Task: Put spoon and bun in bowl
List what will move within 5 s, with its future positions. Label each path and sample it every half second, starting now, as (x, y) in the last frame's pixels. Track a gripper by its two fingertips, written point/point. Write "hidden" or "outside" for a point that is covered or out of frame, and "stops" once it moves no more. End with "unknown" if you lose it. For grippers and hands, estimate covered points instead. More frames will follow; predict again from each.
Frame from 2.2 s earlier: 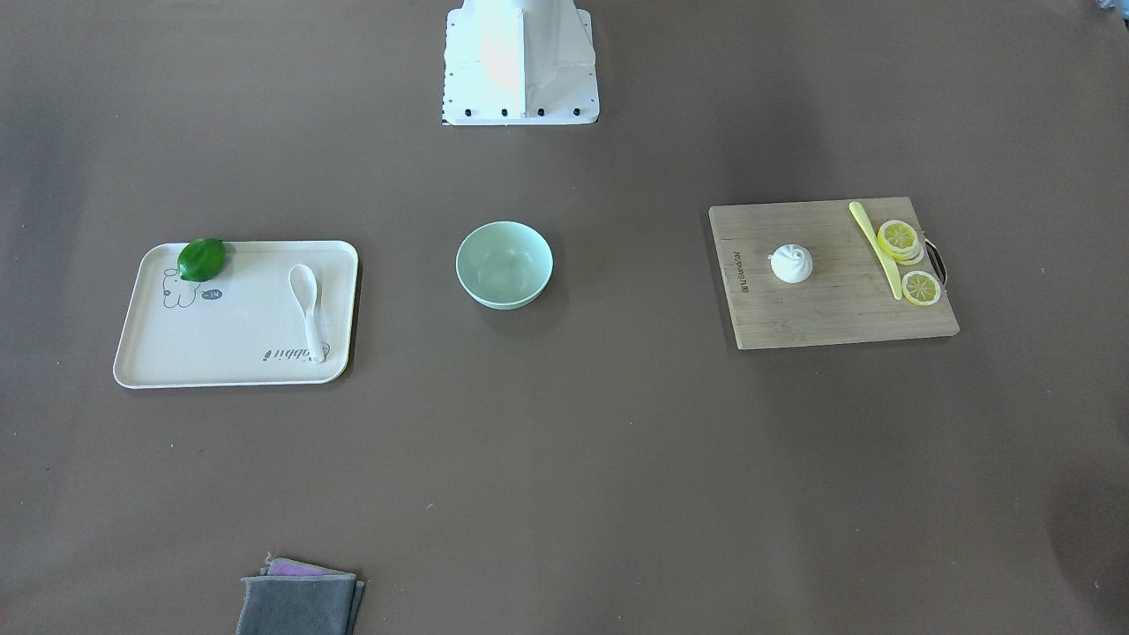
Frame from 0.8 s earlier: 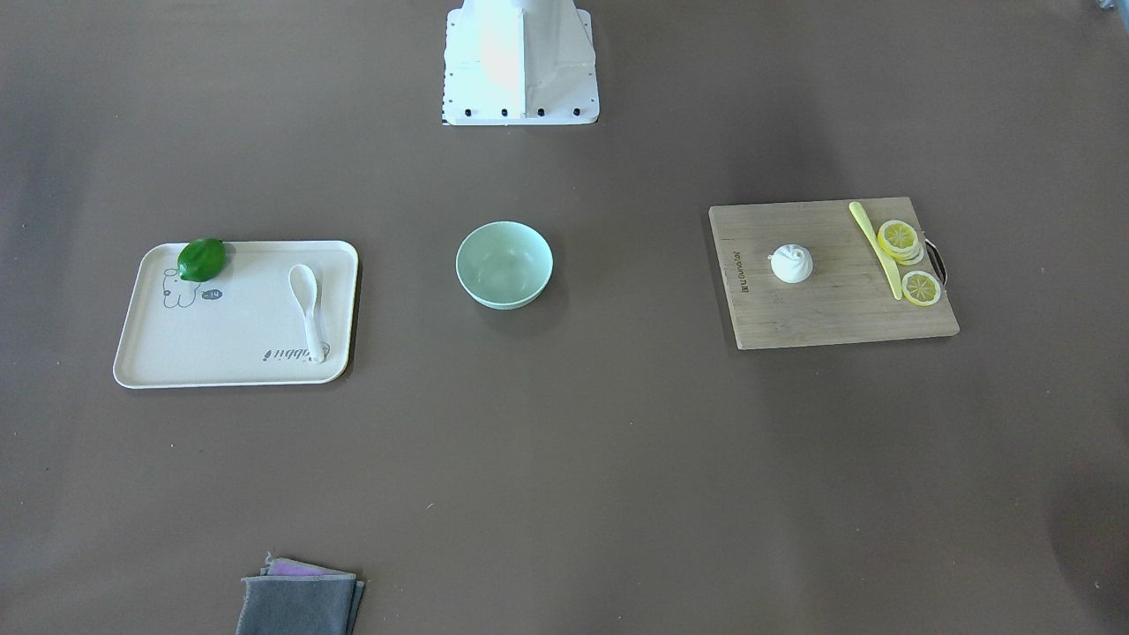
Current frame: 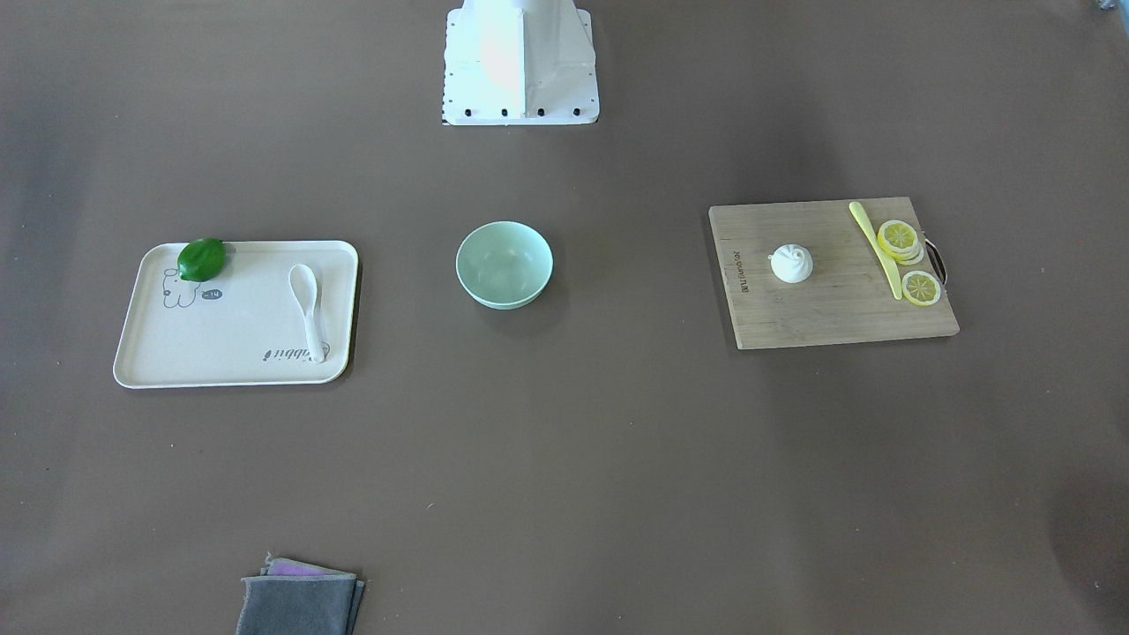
robot's left gripper: outside outside outside outside (1122, 256)/(1059, 253) (942, 258)/(882, 257) (845, 272)/(787, 272) (826, 272)/(769, 271) (821, 264)/(766, 263) (812, 265)/(776, 264) (784, 255)/(773, 254)
robot's right gripper: outside outside outside outside outside outside (21, 304)/outside (39, 306)/outside (53, 308)/outside (56, 310)/outside (70, 316)/(1, 325)

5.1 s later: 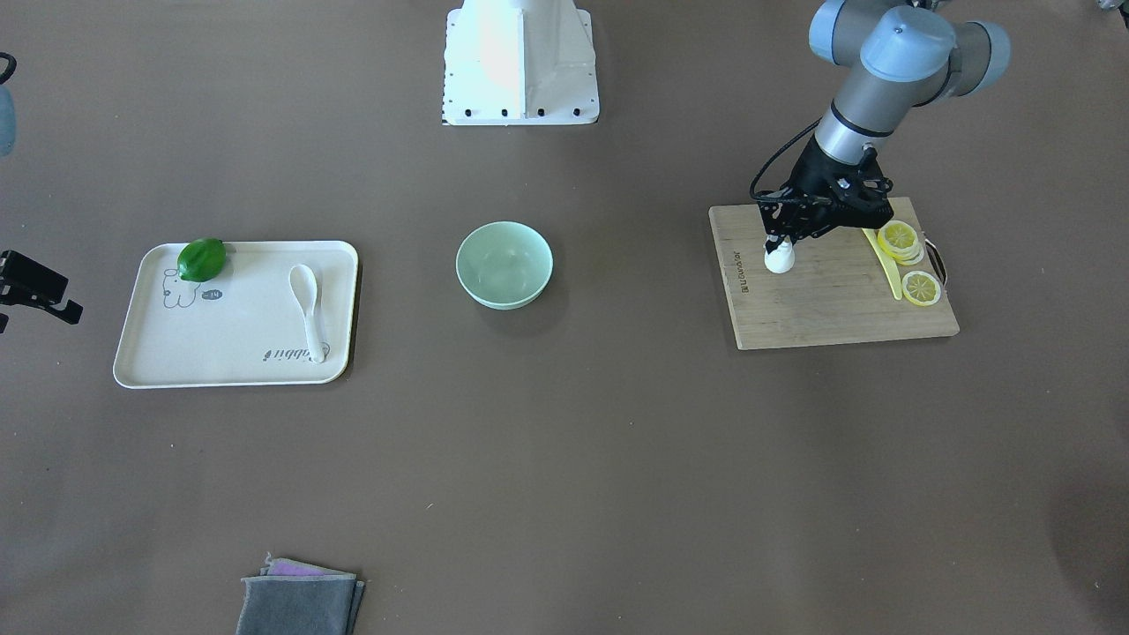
white bun: (780, 256) (695, 265) (599, 258) (533, 257) (513, 261) (512, 250) (510, 242) (498, 265) stops
robot's left gripper: (780, 254)/(770, 253) (700, 262)/(690, 261) (596, 256)/(587, 255) (527, 250)/(519, 249) (515, 270)/(499, 269) (524, 254)/(465, 247) (526, 244)/(462, 236) (534, 257)/(471, 251) (573, 293)/(505, 285) (619, 320)/(547, 310) (638, 325)/(566, 314)
robot's right gripper: (75, 317)/(6, 326) (145, 328)/(75, 336) (207, 316)/(139, 327) (276, 301)/(210, 315) (307, 296)/(242, 311) (319, 296)/(254, 311) (320, 296)/(255, 311) (322, 298)/(257, 312) (329, 311)/(265, 324) (343, 309)/(281, 322) (332, 320)/(289, 328)

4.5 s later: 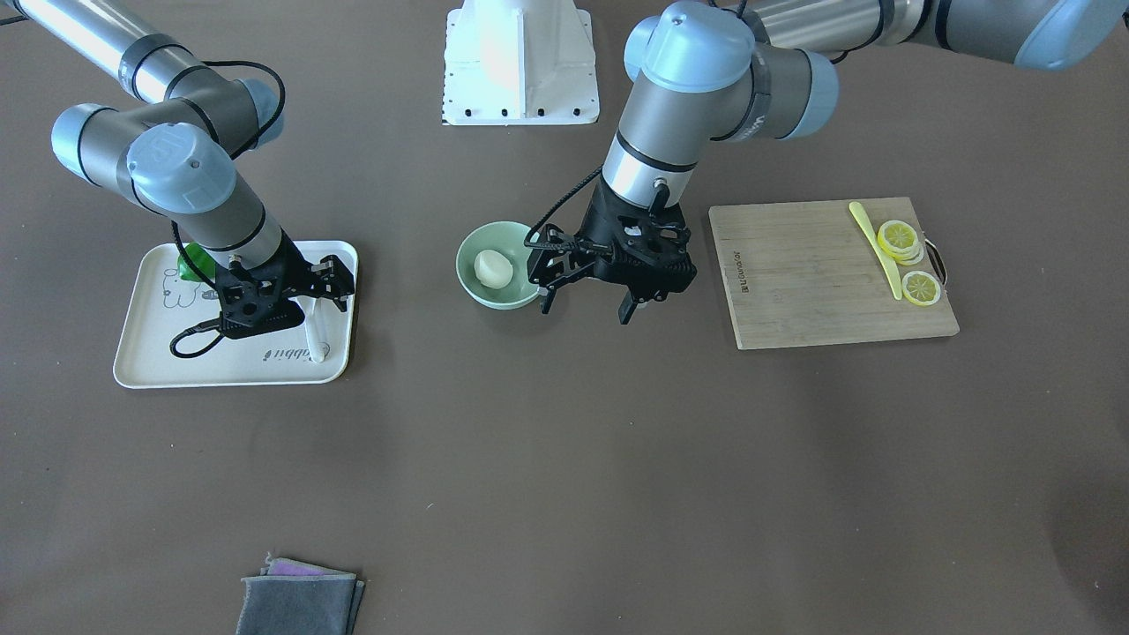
white spoon: (307, 309) (307, 309) (307, 309) (323, 308) (346, 306) (398, 298) (451, 290) (503, 282) stops
robot's left gripper: (619, 320)/(547, 310) (638, 325)/(565, 314) (647, 327)/(575, 315) (658, 323)/(587, 311) (705, 327)/(633, 314) (867, 351)/(790, 333) (920, 358)/(840, 341) (925, 367)/(845, 350) (950, 367)/(869, 352) (1055, 344)/(977, 339) outside/(1099, 310)
robot's right gripper: (343, 309)/(281, 322) (332, 320)/(289, 328) (321, 325)/(302, 329) (335, 323)/(323, 326) (362, 317)/(350, 321) (461, 304)/(449, 307) (490, 288)/(479, 290) (521, 277)/(484, 283) (498, 289)/(430, 300) (255, 381)/(176, 387) outside

